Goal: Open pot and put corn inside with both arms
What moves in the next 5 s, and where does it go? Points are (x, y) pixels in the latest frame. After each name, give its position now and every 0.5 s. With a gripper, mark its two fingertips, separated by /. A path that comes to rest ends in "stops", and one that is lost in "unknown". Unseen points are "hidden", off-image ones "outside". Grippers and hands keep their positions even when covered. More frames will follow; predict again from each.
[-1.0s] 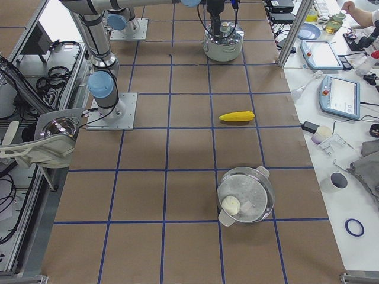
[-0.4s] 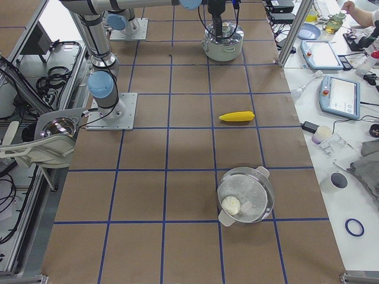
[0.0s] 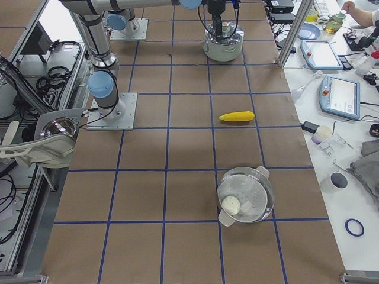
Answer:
yellow corn cob: (237, 117) (237, 117) (237, 117) (237, 117) (237, 117) (237, 117) (237, 117) (239, 104) (241, 90) (244, 76) (237, 56)
glass pot lid: (224, 32) (224, 32) (224, 32) (224, 32) (224, 32) (224, 32) (224, 32) (221, 25) (218, 17) (214, 10) (212, 12)
right gripper: (219, 42)/(219, 37) (219, 46)/(219, 41) (225, 60)/(225, 54) (233, 81)/(233, 74) (240, 101)/(240, 94) (244, 117)/(243, 109) (245, 121)/(244, 113) (246, 109)/(245, 101) (247, 94)/(247, 87) (249, 79)/(248, 73) (242, 60)/(241, 54)
left gripper: outside outside outside outside (230, 28)/(230, 23) (227, 28)/(227, 24) (227, 28)/(227, 24) (224, 21)/(224, 18) (219, 13)/(219, 10) (215, 5)/(215, 2) (214, 8)/(214, 5)

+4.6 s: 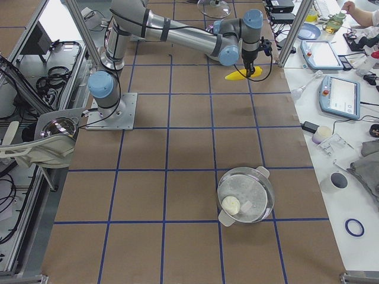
yellow corn cob: (244, 73) (235, 53) (227, 33) (223, 26) (223, 32) (224, 39) stops
glass pot lid: (214, 8) (212, 13) (210, 18) stops
right gripper: (249, 77)/(249, 70) (240, 57)/(240, 51) (231, 36)/(231, 31) (227, 28)/(227, 22) (228, 31)/(228, 25) (229, 33)/(229, 28) (225, 35)/(225, 30) (219, 35)/(219, 30) (214, 35)/(214, 31) (212, 35)/(212, 30) (211, 35)/(211, 30)
left gripper: (214, 4)/(214, 1) (213, 9)/(213, 6) (212, 14)/(212, 11) stops

